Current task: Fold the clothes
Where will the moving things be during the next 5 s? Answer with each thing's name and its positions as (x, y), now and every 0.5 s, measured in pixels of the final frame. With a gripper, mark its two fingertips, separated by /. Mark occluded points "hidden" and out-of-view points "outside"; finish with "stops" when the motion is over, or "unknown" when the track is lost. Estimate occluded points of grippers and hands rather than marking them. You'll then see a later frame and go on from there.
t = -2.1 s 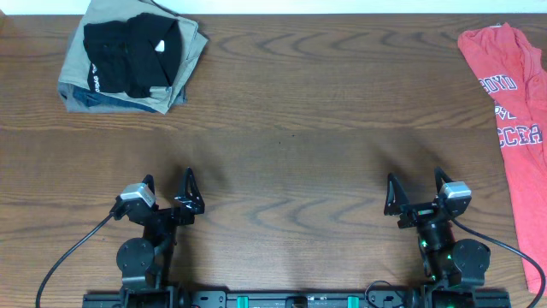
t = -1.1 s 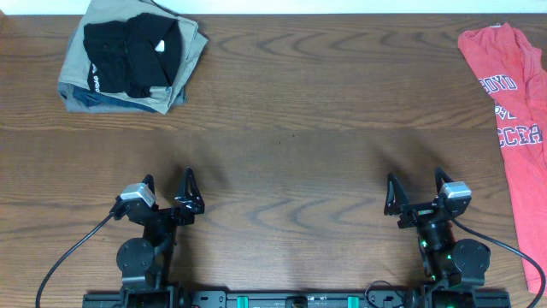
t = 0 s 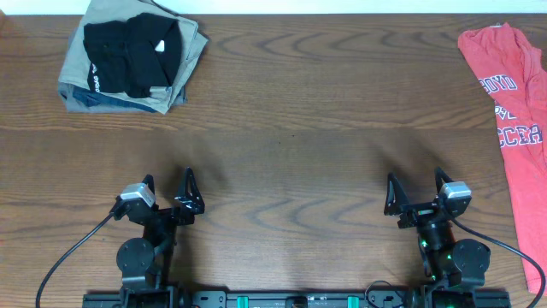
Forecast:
right gripper: (391, 174)/(438, 169) (388, 177)/(428, 166) (409, 164)/(439, 151) (451, 110)/(500, 118) outside outside outside outside outside outside outside

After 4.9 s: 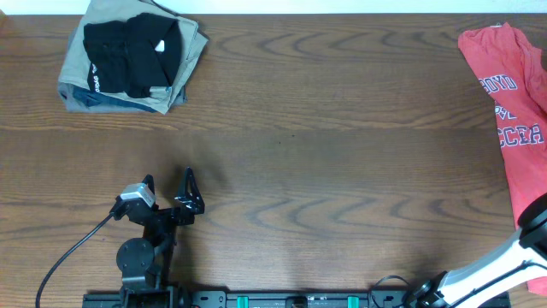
red printed T-shirt: (526, 141) (517, 134) (414, 128) (341, 140) stops
right gripper: outside (497, 71)/(502, 74) (328, 81)/(332, 85) (244, 114)/(250, 115) (257, 114)/(265, 106) (289, 104)/(299, 79) (318, 110)/(321, 86) (335, 118)/(337, 94) (378, 155)/(388, 126) (433, 183)/(431, 149) (492, 210)/(473, 169)

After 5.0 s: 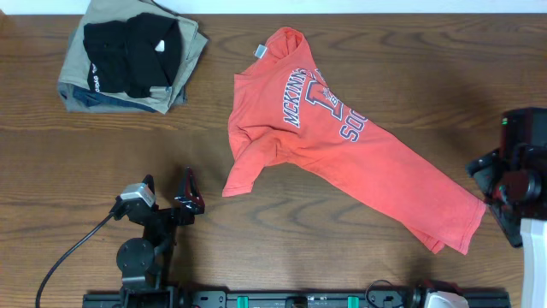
right gripper: (492, 210)/(473, 169) (488, 225)/(473, 185) (484, 240)/(473, 200) (480, 255)/(473, 216) (468, 254)/(464, 224) (466, 251)/(463, 230) (467, 249)/(466, 231) (464, 248)/(463, 232) (460, 245)/(459, 234) (462, 236)/(462, 231) (490, 219)/(490, 214)

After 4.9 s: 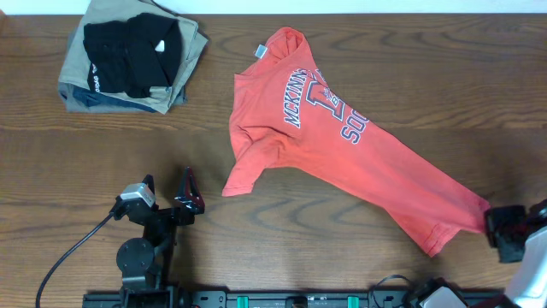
red printed T-shirt: (342, 145) (345, 146) (345, 146) (345, 146) (345, 146) (345, 146) (345, 146) (345, 146) (345, 146) (343, 150) (322, 196)
left gripper: (150, 175)/(189, 168) (150, 175)/(189, 168) (171, 176)/(204, 172) (192, 176)/(220, 177) (207, 169)/(230, 178) (221, 159)/(239, 177) (231, 162)/(244, 181) (238, 165)/(250, 183) (242, 175)/(248, 182) (226, 159)/(230, 164) (150, 172)/(154, 176)
right gripper: (487, 222)/(487, 217) (502, 204)/(502, 199) (499, 206)/(499, 202) (495, 209)/(495, 205) (495, 210)/(495, 205) (494, 210)/(494, 205) (494, 210)/(494, 205) (494, 210)/(494, 205) (494, 210)/(494, 205) (495, 203)/(495, 198) (528, 187)/(528, 182)

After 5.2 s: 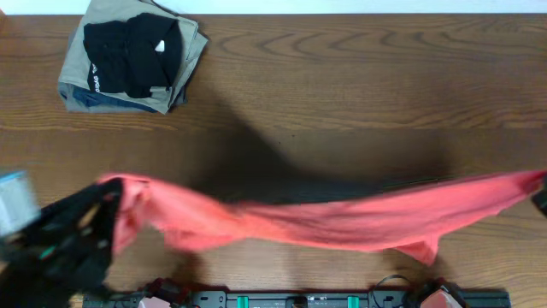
red printed T-shirt: (312, 219) (323, 185) (335, 150) (346, 115) (343, 123) (340, 131) stops
left gripper: (114, 181)/(119, 184) (153, 123)/(158, 124) (192, 64)/(197, 65) (231, 5)/(236, 5) (231, 20)/(236, 21) (231, 34)/(236, 36) (225, 53)/(235, 52) (218, 69)/(234, 67) (212, 84)/(233, 81) (211, 94)/(235, 91) (218, 98)/(241, 95)
right gripper: (544, 180)/(544, 175) (530, 133)/(530, 129) (517, 87)/(517, 83) (504, 41)/(504, 37) (501, 53)/(498, 47) (497, 65)/(492, 56) (496, 76)/(486, 66) (492, 85)/(478, 74) (485, 92)/(469, 81) (480, 95)/(463, 84) (480, 94)/(464, 82)

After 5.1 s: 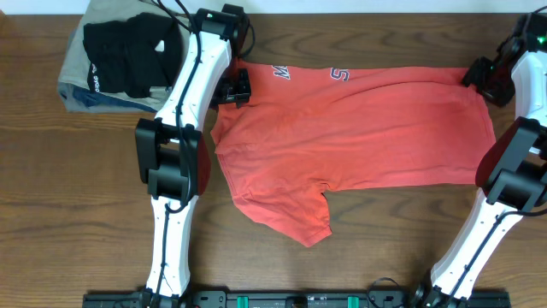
left gripper: (219, 99)/(243, 96) (220, 101)/(243, 98) (221, 103)/(244, 100) (220, 107)/(244, 104) (220, 110)/(244, 107) (217, 112)/(240, 108) (209, 120)/(230, 110) (201, 127)/(221, 112) (188, 128)/(220, 113) (174, 127)/(220, 113) (178, 156)/(224, 145)
right gripper: (480, 94)/(464, 82) (475, 96)/(459, 85) (470, 99)/(456, 89) (473, 94)/(462, 85) (480, 88)/(471, 80) (485, 89)/(477, 81) (481, 98)/(472, 90) (476, 108)/(467, 99) (491, 113)/(470, 90) (511, 118)/(474, 77) (494, 144)/(457, 104)

